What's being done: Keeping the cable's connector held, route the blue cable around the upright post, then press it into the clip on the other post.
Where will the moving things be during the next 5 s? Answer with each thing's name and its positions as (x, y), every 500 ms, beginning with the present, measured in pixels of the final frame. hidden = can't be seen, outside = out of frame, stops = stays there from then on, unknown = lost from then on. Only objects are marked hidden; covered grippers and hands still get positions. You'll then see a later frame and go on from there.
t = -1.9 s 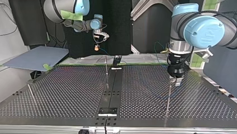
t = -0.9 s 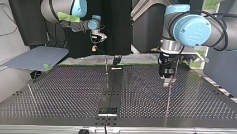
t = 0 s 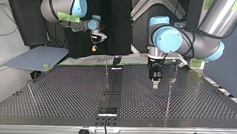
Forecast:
robot's left gripper: (154, 83) (147, 81) (149, 84) (149, 83) (147, 82) (145, 81) (145, 83) (144, 83) (143, 82) (141, 78) (140, 75)

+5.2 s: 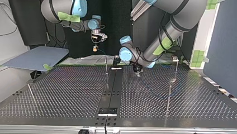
robot's left gripper: (139, 73) (138, 69) (138, 68) (137, 65) (136, 66) (135, 67) (134, 65) (134, 63) (130, 62) (128, 59) (125, 59)

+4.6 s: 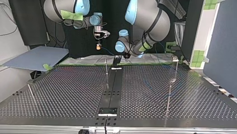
robot's left gripper: (127, 59) (124, 59) (121, 60) (119, 60) (118, 59) (118, 60) (118, 59) (118, 59) (119, 57) (118, 53) (119, 50)
robot's right gripper: (99, 47) (100, 48) (102, 49) (102, 49) (101, 51) (101, 50) (101, 50) (101, 50) (100, 51) (98, 51) (96, 50)

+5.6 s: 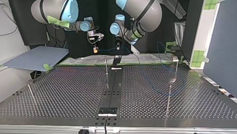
robot's left gripper: (118, 48) (117, 50) (119, 51) (119, 51) (117, 52) (118, 53) (117, 54) (117, 59) (117, 57) (119, 59) (119, 59)

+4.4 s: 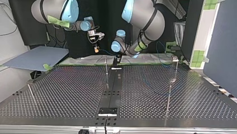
blue cable with connector: (145, 73) (145, 73) (145, 73) (145, 73) (145, 73) (144, 72) (143, 69) (143, 69) (143, 70) stops
robot's left gripper: (118, 58) (119, 59) (119, 59) (118, 60) (118, 61) (117, 55) (115, 44) (109, 45) (114, 51) (115, 53) (112, 53)
robot's right gripper: (97, 50) (97, 50) (97, 50) (96, 50) (94, 50) (92, 48) (90, 50) (89, 54) (89, 55) (90, 56) (90, 57)

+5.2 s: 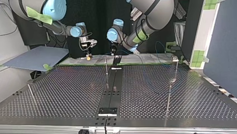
robot's left gripper: (112, 54) (111, 57) (112, 57) (113, 58) (113, 59) (112, 62) (113, 63) (113, 63) (113, 67) stops
robot's right gripper: (89, 57) (87, 61) (88, 61) (89, 59) (89, 60) (88, 61) (88, 62) (88, 63) (87, 65) stops

